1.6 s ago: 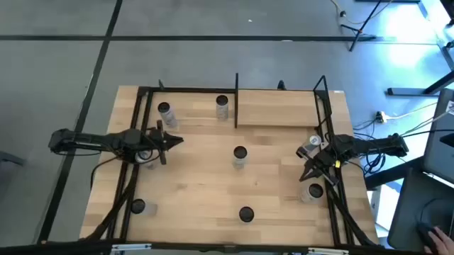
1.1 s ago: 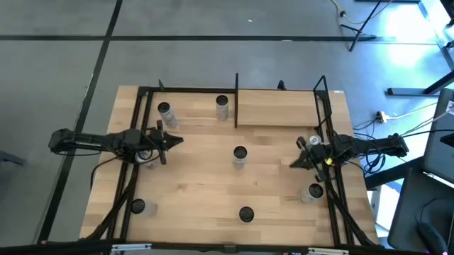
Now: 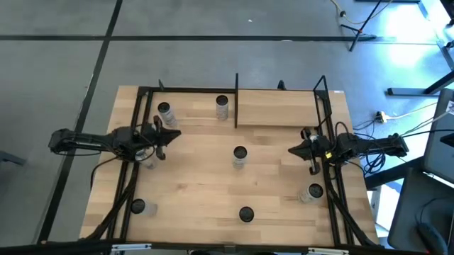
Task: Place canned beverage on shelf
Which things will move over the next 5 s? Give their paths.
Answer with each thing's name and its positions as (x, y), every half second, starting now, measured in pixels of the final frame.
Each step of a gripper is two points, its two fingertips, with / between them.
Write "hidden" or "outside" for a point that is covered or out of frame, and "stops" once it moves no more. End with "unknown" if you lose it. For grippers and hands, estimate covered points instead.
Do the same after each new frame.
silver can with black top: (240, 157) (240, 157) (240, 157) (240, 157) (240, 157) (240, 157) (244, 147) (253, 121) (253, 105) (250, 95) (247, 97)
robot's left gripper: (181, 132)/(181, 132) (181, 129)/(181, 129) (197, 134)/(197, 134) (200, 140)/(200, 140) stops
robot's right gripper: (288, 150)/(288, 150) (280, 140)/(280, 140) (258, 141)/(259, 138) (243, 158)/(245, 141) (240, 159)/(244, 140) (235, 162)/(240, 145) (239, 155)/(241, 145) (252, 120)/(255, 110) (256, 97)/(259, 88) (246, 94)/(249, 86) (245, 93)/(248, 86)

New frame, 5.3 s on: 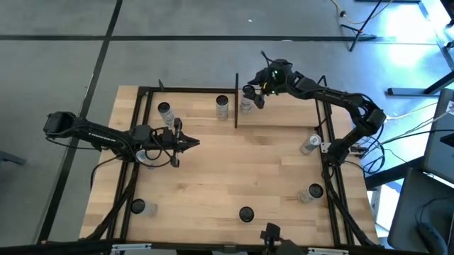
robot's left gripper: (200, 142)/(200, 143) (199, 145)/(199, 146) (201, 122)/(202, 127) (180, 99)/(187, 107) (165, 99)/(174, 105) (163, 97)/(170, 105) (162, 104)/(169, 112) (161, 101)/(168, 109) (160, 99)/(170, 110) (159, 104)/(169, 114) (164, 109)/(171, 118)
robot's right gripper: (244, 96)/(248, 84) (253, 94)/(258, 79) (258, 130)/(256, 113) (263, 141)/(259, 125) (261, 146)/(258, 131) (250, 151)/(245, 136) (245, 149)/(243, 132) stops

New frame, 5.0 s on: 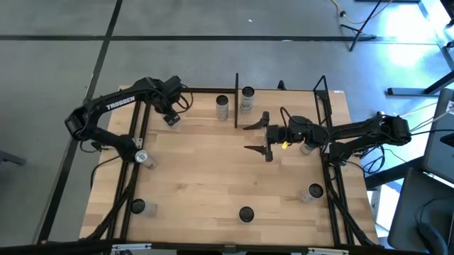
silver can with black top: (170, 117) (177, 123) hidden hidden hidden (214, 161) (214, 161) (216, 161) (219, 159) (230, 151) (243, 136)
robot's left gripper: (164, 109)/(171, 118) (181, 121)/(184, 130) (206, 146)/(207, 157) (214, 153)/(214, 165) (212, 151)/(211, 165) (198, 147)/(198, 162) (201, 149)/(201, 163) (209, 148)/(209, 162) stops
robot's right gripper: (244, 146)/(243, 130) (244, 146)/(243, 130) (245, 152)/(244, 138) (247, 161)/(244, 146) (247, 161)/(244, 146) (236, 158)/(234, 143) (221, 161)/(220, 147) (214, 165)/(213, 151) (213, 164)/(211, 154) (224, 159)/(222, 148) (241, 136)/(242, 125)

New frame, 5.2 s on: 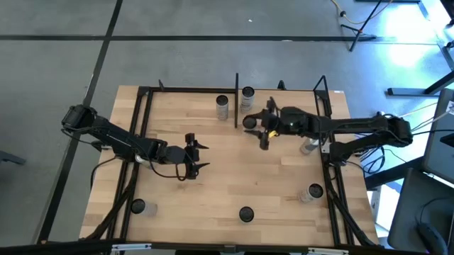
silver can with black top: (249, 128) (252, 113) (248, 112) (248, 110) (247, 110) stops
robot's left gripper: (209, 149)/(209, 163) (209, 148)/(210, 162) (209, 148)/(210, 161) (209, 148)/(210, 161) (209, 148)/(210, 161) (210, 148)/(210, 161) (210, 148)/(210, 161) (210, 148)/(211, 161) (215, 155)/(214, 169) (219, 156)/(218, 170) (218, 138)/(221, 152)
robot's right gripper: (245, 127)/(247, 117) (248, 112)/(251, 104) (244, 109)/(247, 101) (243, 109)/(246, 101) (242, 109)/(246, 101) (241, 109)/(245, 100) (239, 109)/(245, 95) (246, 112)/(250, 96) (252, 169)/(247, 150) (253, 194)/(248, 175) (245, 175)/(246, 157)

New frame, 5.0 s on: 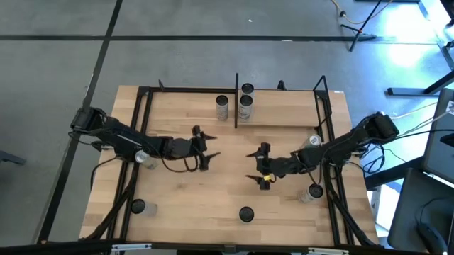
silver can with black top: (222, 107) (222, 107) (222, 107) (222, 107) (222, 107) (222, 107) (223, 114) (225, 131) (226, 148) (235, 158) (235, 160)
robot's left gripper: (218, 138)/(221, 152) (215, 108)/(219, 121) (210, 89)/(216, 102) (213, 90)/(219, 105) (217, 93)/(222, 108) (219, 97)/(223, 111) (222, 101)/(225, 113) (221, 111)/(223, 119) (227, 141)/(228, 151) (235, 152)/(236, 161) (235, 153)/(236, 166)
robot's right gripper: (245, 175)/(246, 157) (245, 175)/(247, 157) (243, 174)/(245, 157) (243, 174)/(245, 157) (244, 174)/(245, 157) (244, 175)/(245, 158) (243, 174)/(245, 156) (243, 171)/(246, 154) (244, 166)/(248, 149) stops

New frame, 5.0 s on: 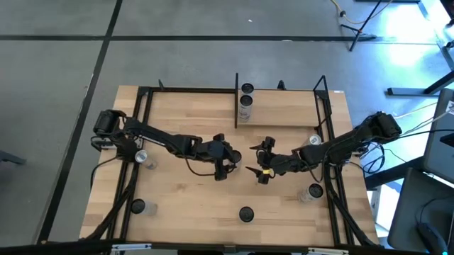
silver can with black top: (235, 160) (233, 161) (232, 161) (232, 161) (232, 161) (245, 148) (262, 119) (268, 103) (265, 98) (261, 97) (260, 97)
robot's left gripper: (235, 153)/(236, 166) (229, 152)/(228, 166) (218, 153)/(218, 167) stops
robot's right gripper: (246, 166)/(250, 149) (245, 168)/(248, 150) (235, 171)/(238, 152) (228, 168)/(230, 150) (228, 163)/(229, 153) (242, 147)/(244, 136) (258, 119)/(262, 109) (266, 100)/(270, 91) (262, 94)/(266, 86) (258, 94)/(262, 87) (256, 94)/(260, 87)

